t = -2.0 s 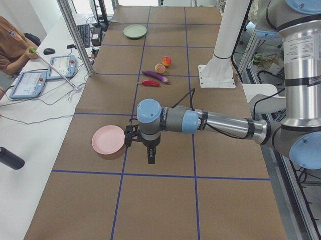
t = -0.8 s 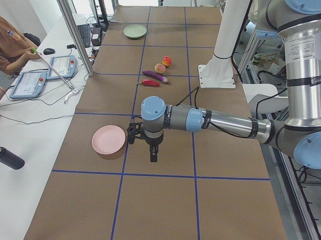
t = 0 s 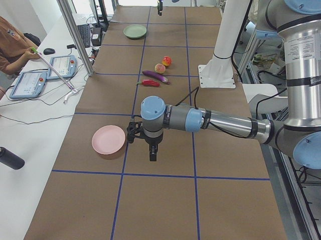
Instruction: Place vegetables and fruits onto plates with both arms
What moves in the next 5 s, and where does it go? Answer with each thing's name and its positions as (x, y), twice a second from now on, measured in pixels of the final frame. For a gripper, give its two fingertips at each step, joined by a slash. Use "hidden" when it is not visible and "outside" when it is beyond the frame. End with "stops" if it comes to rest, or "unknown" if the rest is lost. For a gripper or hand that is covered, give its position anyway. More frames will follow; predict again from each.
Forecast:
red-yellow pomegranate: (167, 61) (167, 61) (167, 61) (167, 61) (167, 61) (167, 61) (161, 56) (156, 50) (143, 38) (137, 28) (135, 25)
robot's left gripper: (153, 159)/(154, 142) (153, 158)/(154, 141) (151, 153)/(154, 137) (151, 151)/(154, 136) (151, 151)/(154, 135) (150, 149)/(153, 133) (147, 129)/(150, 114) (147, 104)/(149, 91) (148, 90)/(150, 80) (148, 86)/(149, 77) (147, 85)/(149, 77)
robot's right gripper: (160, 17)/(159, 16) (158, 31)/(158, 30) (163, 49)/(163, 46) (166, 56)/(166, 52) (167, 61)/(166, 56) (168, 62)/(167, 57) (167, 62)/(167, 58) (160, 53)/(160, 50) (144, 40)/(144, 36) (135, 29)/(136, 25) (135, 26)/(136, 22)

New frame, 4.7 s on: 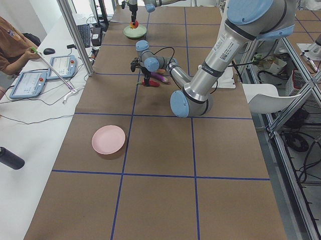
red chili pepper: (149, 83) (149, 83) (149, 83) (141, 84) (132, 85) (117, 100) (100, 124) (103, 129) (106, 135) stops
robot's left gripper: (148, 86)/(150, 77) (147, 86)/(149, 77) (149, 85)/(150, 80) (149, 83)/(150, 81) (135, 81)/(136, 78) (115, 100)/(115, 97) (101, 124)/(100, 120) (98, 135)/(97, 131) (97, 137)/(97, 126) (97, 137)/(97, 126) (98, 135)/(97, 124)
robot's right gripper: (134, 26)/(135, 22) (136, 27)/(137, 22) (135, 26)/(136, 21) (134, 25)/(135, 21) (138, 39)/(139, 35) (143, 57)/(146, 53) (149, 65)/(153, 60) (154, 68)/(158, 63) (157, 68)/(161, 63) (161, 71)/(165, 65) (160, 71)/(163, 66)

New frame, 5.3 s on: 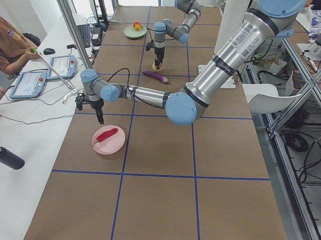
peach: (157, 67) (145, 50) (133, 34) (132, 29) (137, 29) stops
purple eggplant: (156, 76) (156, 76) (156, 76) (156, 76) (156, 76) (156, 77) (156, 77) (155, 77) (147, 74) (130, 101) (113, 128)
robot's left gripper: (102, 124)/(101, 114) (121, 100)/(118, 91) (142, 84)/(141, 75) (150, 77)/(151, 68) (151, 76)/(154, 68) (153, 76)/(158, 69) (151, 77)/(156, 71) (151, 77)/(154, 74) (142, 76)/(144, 73) (124, 102)/(124, 99) (110, 132)/(109, 128)
robot's right gripper: (158, 69)/(161, 65) (147, 58)/(150, 54) (132, 37)/(135, 33) (130, 28)/(134, 24) (136, 32)/(139, 27) (138, 33)/(140, 27) (136, 31)/(139, 25) (135, 28)/(138, 24) (134, 25)/(137, 21) (135, 23)/(138, 19) (138, 22)/(141, 18)

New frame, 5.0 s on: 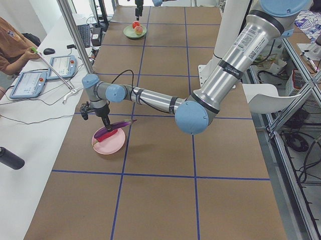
purple eggplant: (113, 128) (111, 135) stops
robot's left gripper: (110, 132)/(109, 128) (110, 142)/(108, 138) (112, 144)/(109, 138) (109, 142)/(105, 132) (103, 152)/(105, 138) (102, 160)/(105, 143) (121, 168)/(123, 150) (133, 173)/(134, 155) (134, 173)/(135, 156) (135, 173)/(136, 155) (137, 171)/(137, 153)
robot's right gripper: (138, 22)/(141, 18) (140, 21)/(142, 17) (140, 22)/(143, 18) (140, 21)/(142, 18) (140, 21)/(142, 17) (141, 17)/(143, 13) (147, 9)/(149, 6) (153, 7)/(154, 3) stops

